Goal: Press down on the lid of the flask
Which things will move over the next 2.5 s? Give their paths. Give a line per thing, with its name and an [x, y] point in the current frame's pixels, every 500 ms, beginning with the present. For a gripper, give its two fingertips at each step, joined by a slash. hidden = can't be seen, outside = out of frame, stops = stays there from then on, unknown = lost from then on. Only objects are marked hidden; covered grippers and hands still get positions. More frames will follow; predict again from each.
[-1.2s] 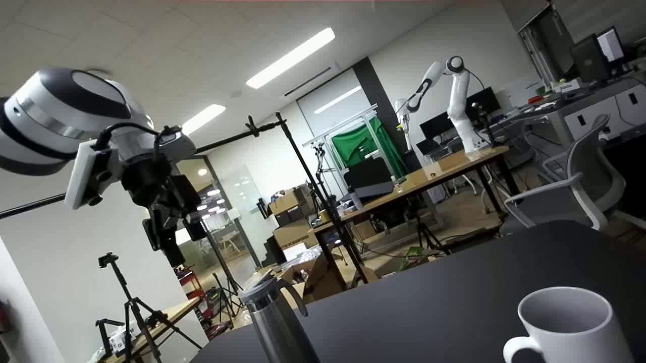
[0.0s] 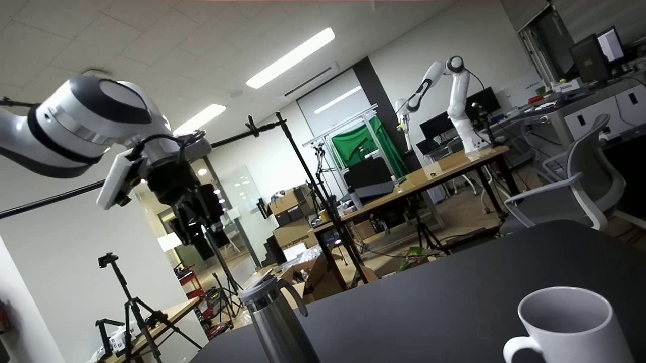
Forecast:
black two-finger robot gripper: [208, 256]/[223, 244] [240, 247]/[247, 242] [250, 257]/[254, 254] [260, 266]/[264, 263] [264, 271]/[268, 268] [267, 275]/[271, 272]

